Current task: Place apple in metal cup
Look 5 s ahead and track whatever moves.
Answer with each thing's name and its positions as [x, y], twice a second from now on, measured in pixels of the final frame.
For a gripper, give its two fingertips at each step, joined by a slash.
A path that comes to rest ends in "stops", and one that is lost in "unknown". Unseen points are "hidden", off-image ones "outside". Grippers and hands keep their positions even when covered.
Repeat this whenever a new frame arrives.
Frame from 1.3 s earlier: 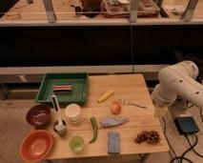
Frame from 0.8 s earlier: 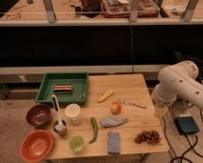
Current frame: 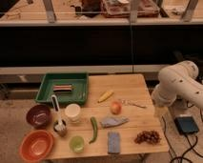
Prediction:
robot's right gripper: [156, 115]/[151, 96] [156, 115]/[151, 96] [156, 115]/[151, 96] [145, 104]/[142, 86] [143, 103]/[140, 85] [129, 106]/[126, 89] [118, 107]/[115, 92] [121, 108]/[118, 92] [120, 110]/[117, 95] [118, 111]/[115, 96] [116, 112]/[114, 98]

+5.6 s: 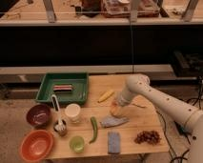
red-yellow apple: [116, 108] [115, 104] [101, 103] [100, 106] [88, 111] [76, 116] [65, 121] [53, 126] [54, 123] [55, 119] [56, 124]
robot's right gripper: [114, 112]/[112, 102] [114, 109]/[111, 97] [100, 105]/[98, 99] [97, 105]/[95, 100] [87, 109]/[84, 104] [62, 116]/[58, 111] [43, 128]/[39, 123] [50, 125]/[46, 120] [55, 128]/[45, 115] [60, 129]/[45, 108] [61, 128]/[47, 107]

